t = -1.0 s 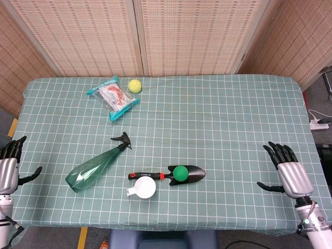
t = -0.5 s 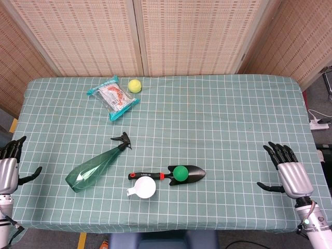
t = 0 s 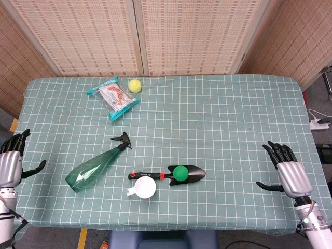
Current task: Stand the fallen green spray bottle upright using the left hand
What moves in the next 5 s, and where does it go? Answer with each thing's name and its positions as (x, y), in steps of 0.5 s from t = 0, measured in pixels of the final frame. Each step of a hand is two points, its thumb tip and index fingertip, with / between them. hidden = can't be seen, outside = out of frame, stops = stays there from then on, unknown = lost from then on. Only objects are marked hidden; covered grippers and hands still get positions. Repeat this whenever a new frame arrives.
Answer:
green spray bottle: (97, 165) (97, 165) (97, 165) (97, 165) (97, 165) (97, 165) (97, 165) (97, 165) (97, 165) (96, 159) (83, 135)
left robot hand: (45, 161)/(29, 130) (70, 132)/(59, 99) (98, 144)/(91, 116) (116, 143)/(103, 128) (123, 148)/(115, 134) (120, 147)/(109, 132) (117, 150)/(105, 137) (113, 157)/(105, 144) (112, 158)/(105, 144) (113, 149)/(104, 137) (101, 129)/(89, 114)

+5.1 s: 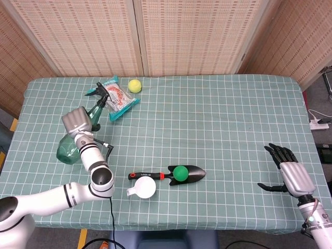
green spray bottle: (80, 130) (81, 111) (73, 116) (72, 116) (76, 117) (80, 118) (83, 120) (86, 121) (88, 122) stops
left robot hand: (99, 125)/(86, 109) (91, 109)/(77, 99) (80, 111)/(62, 102) (79, 113)/(59, 104) (81, 114)/(63, 105) (84, 114)/(66, 106) (85, 116)/(68, 106) (87, 117)/(70, 103) (94, 121)/(70, 103) (96, 124)/(70, 104) (88, 131)/(63, 107)
right robot hand: (258, 184)/(265, 147) (259, 182)/(267, 145) (262, 178)/(273, 143) (263, 177)/(274, 143) (263, 175)/(275, 140) (264, 174)/(276, 139) (264, 174)/(277, 139) (264, 173)/(277, 139) (263, 173)/(276, 139) (262, 173)/(275, 138) (259, 174)/(272, 138)

